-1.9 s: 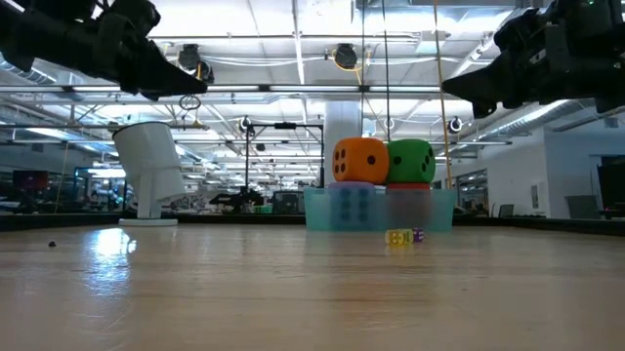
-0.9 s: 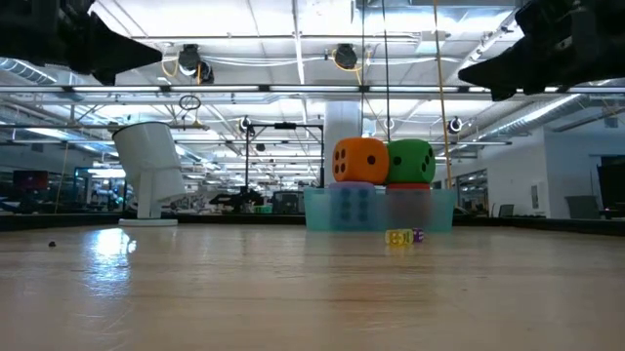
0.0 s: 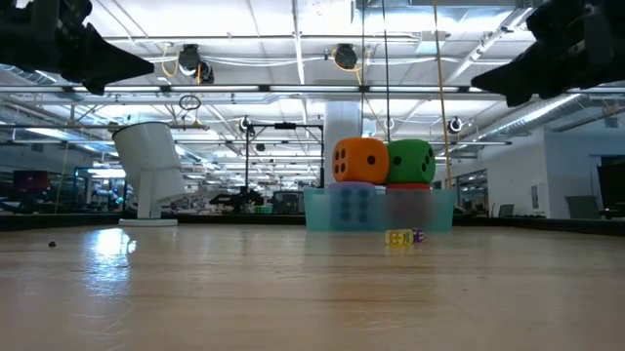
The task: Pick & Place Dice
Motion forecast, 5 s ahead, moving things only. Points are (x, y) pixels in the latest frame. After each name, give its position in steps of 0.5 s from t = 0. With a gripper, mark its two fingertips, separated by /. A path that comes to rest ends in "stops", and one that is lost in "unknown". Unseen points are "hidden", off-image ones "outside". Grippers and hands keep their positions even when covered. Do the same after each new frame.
small purple die: (417, 235) (417, 235) (417, 235) (417, 235) (417, 235) (417, 235) hidden hidden hidden (398, 158) hidden
robot's right gripper: (475, 86)/(475, 86) (451, 131)/(451, 131) (430, 163)/(409, 153) (437, 205)/(410, 196) (424, 236)/(401, 227) (418, 244)/(400, 236) (413, 244)/(399, 240) (410, 244)/(404, 243) (409, 245)/(405, 244) (395, 189)/(395, 188) (403, 172)/(405, 171)

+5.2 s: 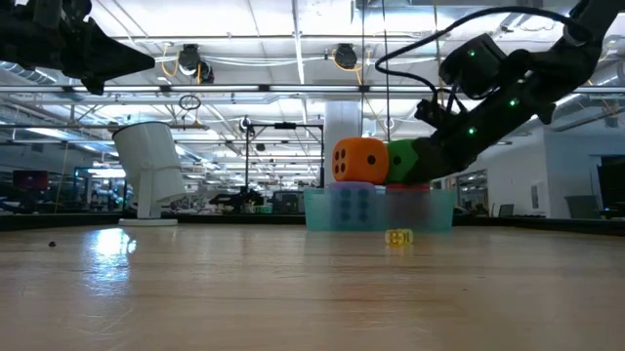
robot's right gripper: (405, 187)/(408, 186) (407, 192)/(410, 191) (406, 194)/(409, 192) (402, 192)/(408, 192) (388, 158)/(391, 157) (410, 81)/(410, 81) (447, 92)/(447, 92) (458, 77)/(458, 77) (439, 136)/(439, 136) (412, 208)/(412, 208) (382, 228)/(382, 228)

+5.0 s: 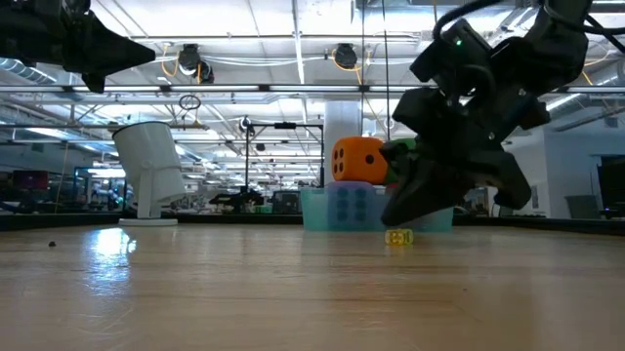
small red die: hidden (460, 232) (463, 233) (463, 233) (463, 233) (463, 233) (451, 206) (436, 172) (434, 125) (449, 86) (459, 85)
robot's right gripper: (382, 228)/(382, 228) (401, 237)/(401, 237) (424, 178)/(424, 177) (437, 196)/(440, 198) (464, 235)/(459, 229) (472, 245)/(458, 235) (463, 241)/(457, 237) (444, 222)/(442, 221) (425, 106)/(424, 108) (454, 87)/(453, 89) (464, 87)/(463, 88)

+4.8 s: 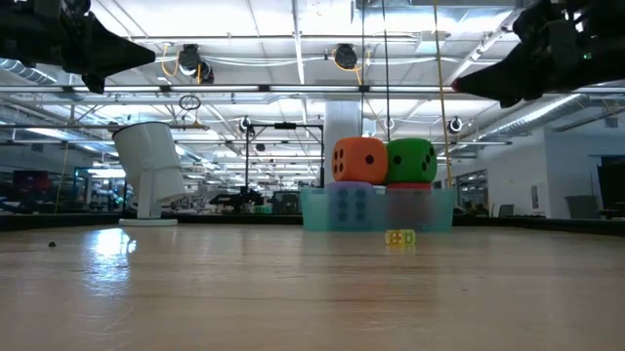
small red die: (456, 85) (463, 86) (446, 114) (420, 155) (394, 173) hidden hidden hidden hidden hidden hidden
robot's right gripper: (459, 88)/(458, 90) (467, 90)/(466, 91) (451, 111)/(451, 112) (418, 159)/(419, 158) (394, 176)/(395, 175) (395, 183)/(396, 182) (395, 185)/(396, 184) (392, 172)/(394, 171) (386, 189)/(388, 187) (387, 195)/(388, 194) (385, 199)/(388, 196)

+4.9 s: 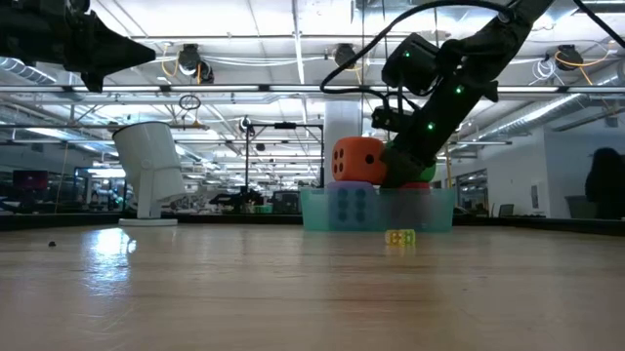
robot's right gripper: (385, 199)/(388, 196) (384, 198)/(389, 192) (387, 128)/(390, 128) (447, 60)/(446, 61) (455, 73)/(455, 73) (453, 78)/(453, 78) (465, 76)/(465, 76) (477, 67)/(477, 67) (473, 97)/(473, 97) (459, 107)/(459, 107) (440, 149)/(440, 149)

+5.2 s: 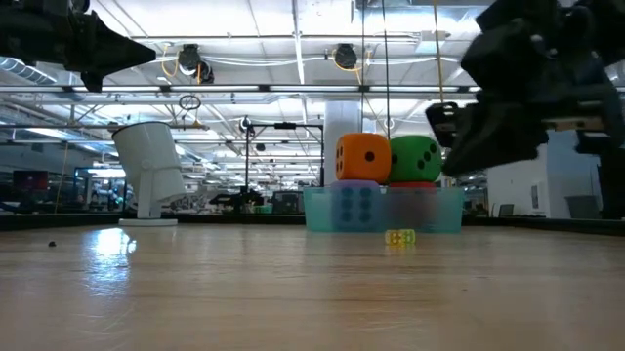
small lime green die: (407, 236) (407, 236) (407, 236) (407, 236) (406, 236) hidden hidden hidden (422, 55) (445, 55) (476, 57)
robot's right gripper: (445, 177)/(442, 177) (411, 217)/(393, 208) (411, 222)/(396, 219) (402, 249)/(389, 244) (398, 238)/(390, 234) (402, 243)/(396, 240) (395, 253)/(391, 251) (391, 237)/(387, 236) (394, 62)/(392, 65) (456, 48)/(454, 51) (481, 62)/(477, 65)

